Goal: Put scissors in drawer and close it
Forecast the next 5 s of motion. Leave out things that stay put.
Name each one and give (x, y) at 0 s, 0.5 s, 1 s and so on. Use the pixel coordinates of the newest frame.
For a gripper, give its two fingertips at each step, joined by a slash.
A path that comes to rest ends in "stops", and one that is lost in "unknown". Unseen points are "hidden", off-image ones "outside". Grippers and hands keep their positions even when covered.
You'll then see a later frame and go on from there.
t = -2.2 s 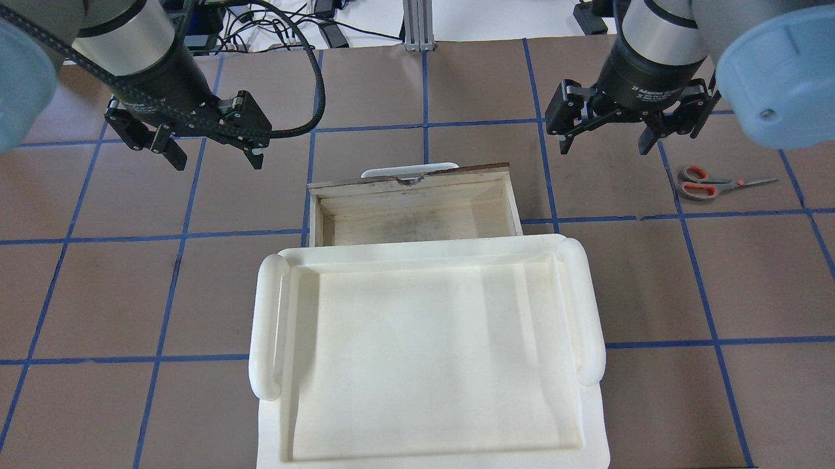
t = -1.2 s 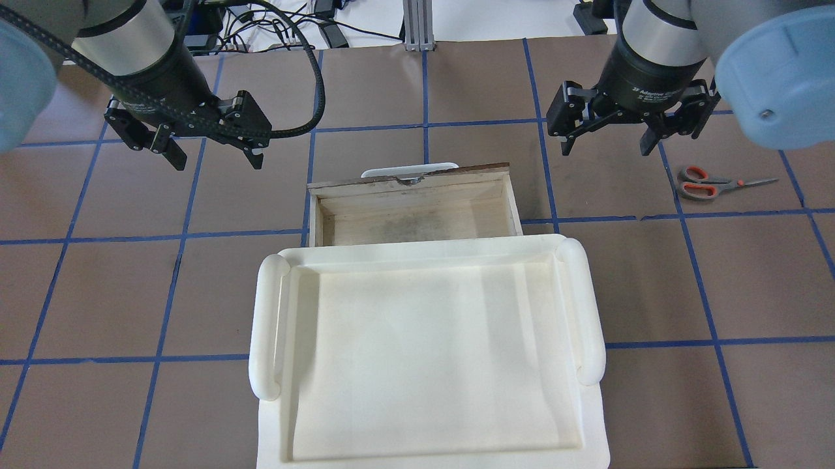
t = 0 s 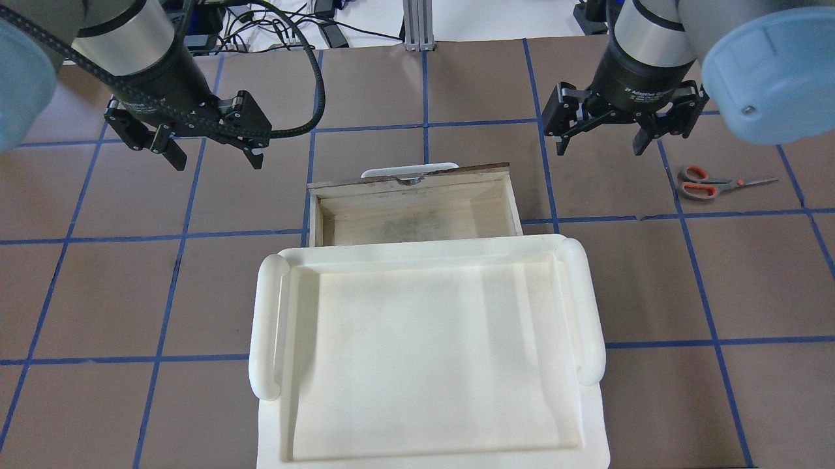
robot's right gripper: (563, 149)/(634, 149) (562, 148)/(633, 148) (564, 148)/(634, 147) (565, 148)/(636, 147) (565, 148)/(636, 147) (583, 143)/(654, 141) (607, 138)/(677, 133) (640, 132)/(699, 109) (693, 147)/(724, 109) (725, 154)/(733, 113) (731, 160)/(734, 120)

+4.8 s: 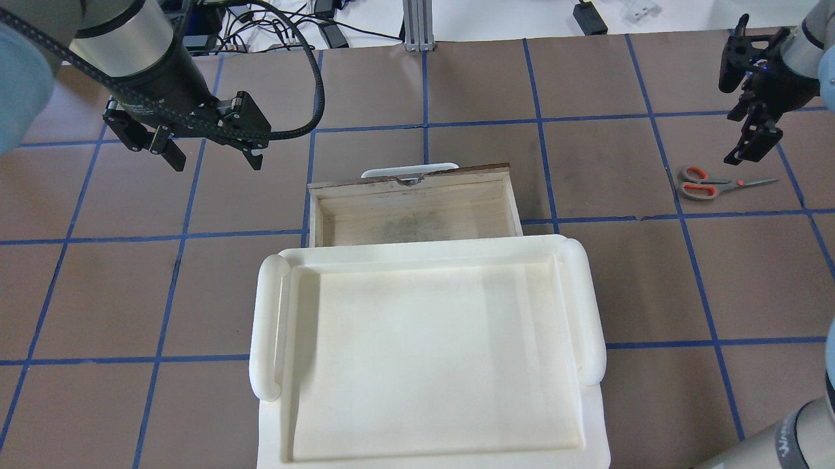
orange and grey scissors: (720, 184) (720, 184) (720, 184) (720, 184) (720, 184) (720, 184) (720, 184) (721, 183) (723, 180) (724, 173) (717, 149)
robot's right gripper: (733, 158)/(736, 117) (731, 166)/(731, 127) (750, 175)/(740, 135) (748, 184)/(732, 147) (742, 190)/(724, 156) (740, 194)/(719, 160) (738, 195)/(718, 163) (736, 196)/(717, 167) (731, 188)/(723, 174) (736, 176)/(728, 163) (731, 151)/(722, 138)

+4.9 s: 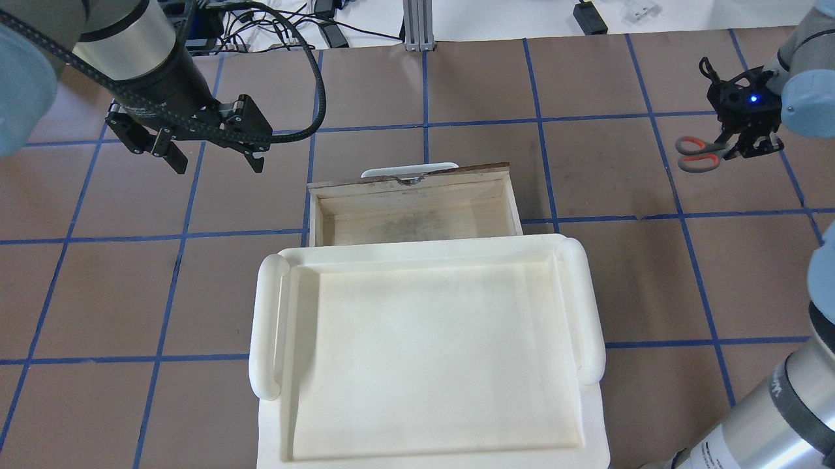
orange and grey scissors: (720, 152) (682, 128) (600, 124) (497, 161) (431, 200) (408, 226) (408, 235) stops
robot's left gripper: (188, 169)/(259, 167) (188, 169)/(258, 167) (188, 169)/(258, 167) (188, 169)/(258, 167) (188, 169)/(258, 167) (188, 169)/(258, 167) (188, 168)/(258, 167) (188, 168)/(258, 167) (190, 159)/(260, 157) (208, 117)/(275, 112) (273, 101)/(333, 95)
robot's right gripper: (732, 155)/(724, 142) (698, 128)/(689, 114) (608, 127)/(601, 112) (506, 166)/(502, 149) (441, 213)/(439, 195) (420, 237)/(417, 220) (417, 244)/(414, 226) (417, 236)/(413, 195) (446, 165)/(472, 122) (496, 140)/(550, 115) (555, 114)/(617, 97)

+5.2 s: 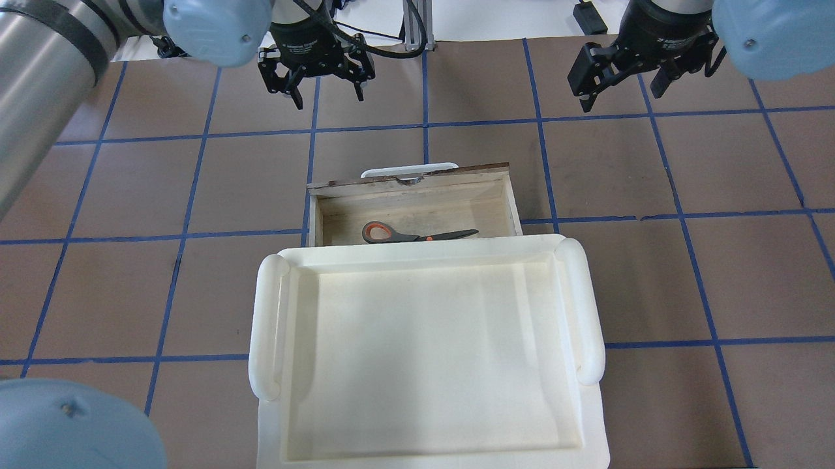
robot's left gripper: (301, 105)/(356, 97) (336, 125)/(387, 114) (338, 147)/(388, 138) (343, 153)/(391, 144) (347, 161)/(394, 152) (360, 167)/(407, 159) (361, 172)/(409, 165) (360, 177)/(408, 170) (358, 179)/(407, 172) (357, 186)/(406, 179) (354, 195)/(404, 189)
robot's right gripper: (587, 105)/(652, 92) (602, 106)/(673, 101) (575, 124)/(647, 116) (570, 128)/(641, 119) (587, 123)/(659, 116) (591, 121)/(665, 120) stops

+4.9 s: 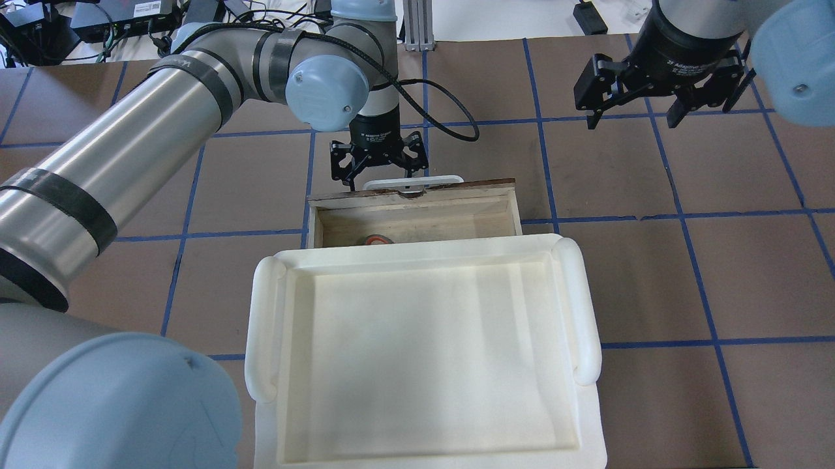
wooden drawer with white handle: (414, 231) (414, 239) (415, 250) (417, 262) (417, 274) (417, 290) hidden hidden hidden hidden hidden
robot's left gripper: (355, 194)/(404, 188) (352, 200)/(403, 194) (350, 212)/(401, 205) (351, 221)/(404, 215) (353, 236)/(406, 231) (350, 246)/(404, 242) (350, 255)/(404, 251) (347, 261)/(402, 257) (348, 266)/(402, 262) (338, 237)/(394, 232) (270, 167)/(331, 156)

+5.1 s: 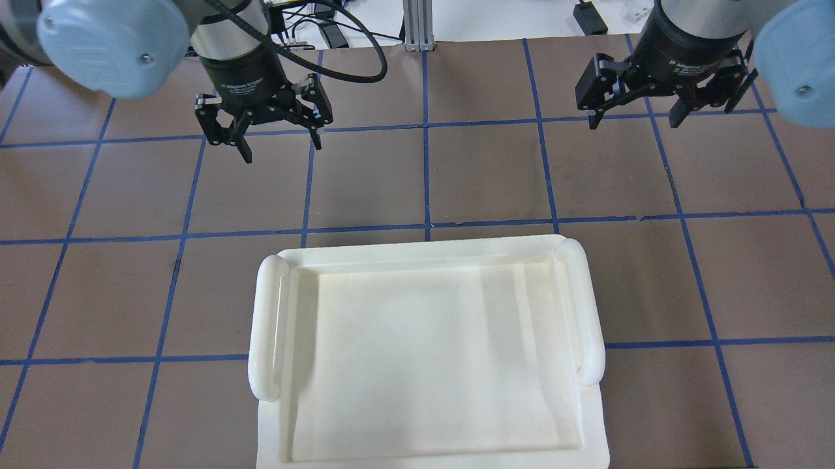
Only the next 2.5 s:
robot's left gripper: (253, 159)/(317, 147) (196, 156)/(268, 140) (163, 160)/(236, 144) (164, 151)/(235, 135) (163, 151)/(235, 136) (163, 149)/(234, 144)

